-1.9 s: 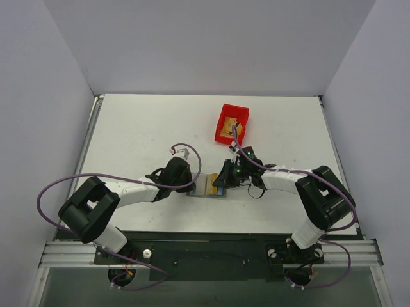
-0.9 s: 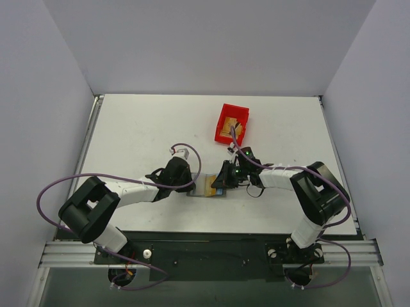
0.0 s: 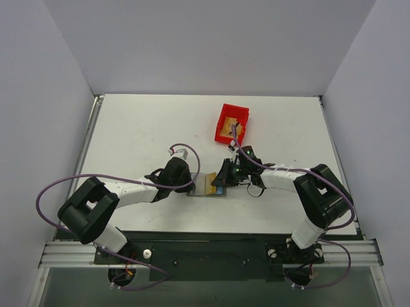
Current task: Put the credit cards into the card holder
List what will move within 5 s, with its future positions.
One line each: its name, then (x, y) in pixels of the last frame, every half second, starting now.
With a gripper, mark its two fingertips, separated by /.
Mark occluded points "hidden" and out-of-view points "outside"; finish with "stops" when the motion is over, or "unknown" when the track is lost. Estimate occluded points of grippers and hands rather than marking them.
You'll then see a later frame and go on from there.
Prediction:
robot's left gripper: (194, 186)/(194, 186) (193, 186)/(193, 186) (188, 187)/(188, 187) (183, 188)/(183, 188) stops

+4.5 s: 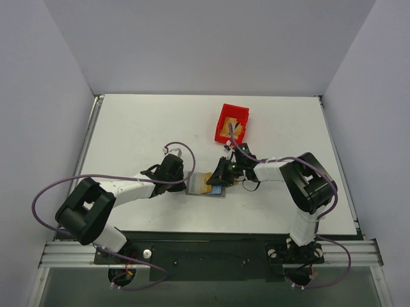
robot's left gripper: (185, 187)/(185, 187) (185, 187)/(185, 187) (185, 186)/(185, 186) (186, 187)/(186, 187) (187, 187)/(187, 187) (189, 186)/(189, 186) (189, 185)/(189, 185) (186, 185)/(186, 185) (186, 175)/(186, 175) stops
robot's right gripper: (207, 184)/(207, 184) (205, 182)/(205, 182) (198, 183)/(198, 183) (204, 183)/(208, 184) (214, 184)/(214, 184) (211, 184)/(211, 184) (207, 185)/(207, 185) (209, 176)/(211, 176) (230, 165)/(231, 165) (225, 162)/(225, 162) (226, 170)/(226, 170)

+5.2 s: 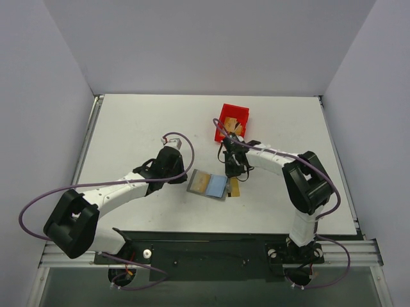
gold credit card with black stripe: (233, 187) (236, 201) (239, 218) (240, 227) (240, 230) (240, 230) (240, 230) (240, 222) (241, 185) (230, 175) (219, 167)
robot's left gripper: (186, 176)/(186, 176) (187, 176)/(187, 176) (189, 178)/(189, 178) (193, 182)/(193, 182) (217, 199)/(218, 199) (228, 222)/(228, 222) (231, 229)/(231, 229) (229, 225)/(229, 225) (207, 172)/(216, 175) (206, 165)/(216, 169) (214, 170)/(215, 171)
robot's right gripper: (229, 176)/(229, 176) (232, 188)/(232, 188) (235, 206)/(235, 206) (242, 216)/(242, 216) (247, 219)/(253, 220) (244, 235)/(252, 238) (239, 235)/(244, 238) (240, 230)/(240, 230) (242, 191)/(242, 191) (223, 176)/(223, 176) (220, 175)/(220, 175)

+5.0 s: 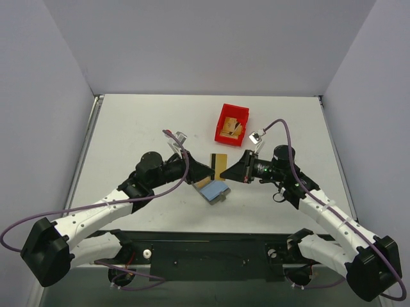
grey card holder with blue sleeves: (209, 185) (209, 185) (209, 185) (209, 185) (210, 186) (211, 190) (212, 193) (214, 197) (215, 201) (217, 204) (217, 204)
gold credit card: (204, 178) (204, 178) (204, 178) (204, 178) (204, 180) (205, 185) (205, 189) (206, 194) (207, 200) (208, 205) (208, 205)
gold credit card with black stripe: (218, 167) (220, 169) (223, 167) (232, 171) (238, 189) (237, 191) (236, 192) (234, 192) (230, 185) (228, 179) (229, 185)
robot's left gripper: (214, 170)/(215, 171) (216, 173)/(216, 173) (215, 171)/(216, 172) (201, 161)/(204, 162) (187, 171)/(187, 171) (187, 168)/(187, 168) (197, 176)/(197, 176) (193, 194)/(193, 194) (190, 203)/(190, 203) (194, 187)/(194, 187) (189, 189)/(189, 189)
robot's right gripper: (220, 175)/(220, 175) (220, 172)/(222, 172) (221, 169)/(221, 169) (236, 170)/(236, 170) (241, 190)/(241, 190) (240, 196)/(240, 196) (234, 191)/(234, 191) (235, 188)/(235, 188) (238, 180)/(238, 180) (227, 179)/(227, 179) (228, 185)/(228, 185)

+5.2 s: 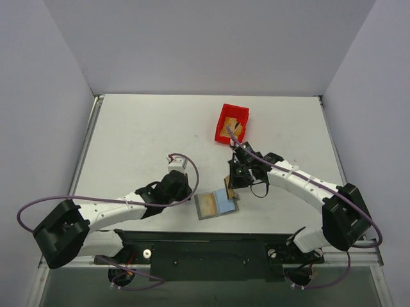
gold credit card with black stripe: (229, 187) (229, 183) (228, 182) (232, 191) (232, 197) (234, 197) (237, 197) (233, 195) (228, 195) (225, 203) (225, 204)
robot's left gripper: (191, 190)/(191, 190) (197, 188)/(197, 188) (209, 183)/(209, 183) (217, 196)/(217, 196) (220, 196)/(220, 196) (223, 196)/(223, 196) (218, 198)/(218, 198) (211, 203)/(211, 203) (211, 203)/(211, 203) (210, 203)/(210, 203) (203, 199)/(203, 199)
robot's right gripper: (229, 187)/(229, 187) (232, 184)/(232, 184) (227, 181)/(227, 181) (234, 192)/(234, 192) (234, 196)/(234, 196) (232, 197)/(232, 197) (238, 198)/(238, 198) (234, 193)/(234, 193) (228, 200)/(228, 200) (225, 204)/(225, 204) (224, 204)/(224, 204)

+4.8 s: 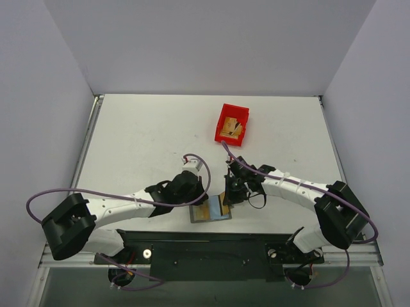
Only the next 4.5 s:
robot's left gripper: (207, 197)/(207, 197) (192, 210)/(192, 210) (192, 210)/(192, 210) (191, 209)/(191, 209) (202, 196)/(202, 196) (213, 204)/(213, 204) (206, 210)/(206, 210) stops
robot's right gripper: (224, 204)/(224, 204) (227, 205)/(227, 205) (225, 205)/(225, 205) (219, 206)/(219, 206) (217, 207)/(217, 207) (216, 207)/(216, 207) (216, 207)/(216, 207) (222, 204)/(222, 204) stops

